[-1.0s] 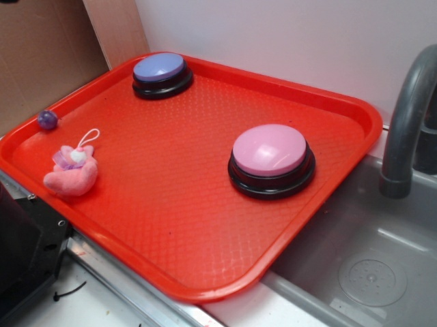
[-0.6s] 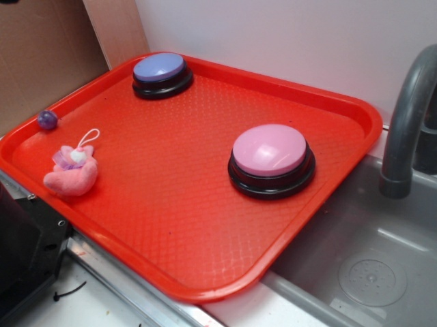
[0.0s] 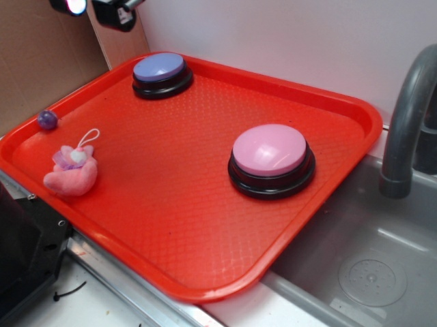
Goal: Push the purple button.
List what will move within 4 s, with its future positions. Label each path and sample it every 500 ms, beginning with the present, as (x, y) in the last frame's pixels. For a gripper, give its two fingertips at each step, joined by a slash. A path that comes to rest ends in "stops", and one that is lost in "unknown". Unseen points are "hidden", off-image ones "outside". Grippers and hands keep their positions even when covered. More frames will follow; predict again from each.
robot's right gripper: (83, 15)/(123, 26) (110, 30)/(147, 36) (117, 52)/(153, 57) (125, 59)/(160, 65) (126, 61)/(161, 66) (126, 62)/(160, 67) (122, 47)/(157, 51) (116, 36)/(153, 41) (109, 22)/(148, 27)

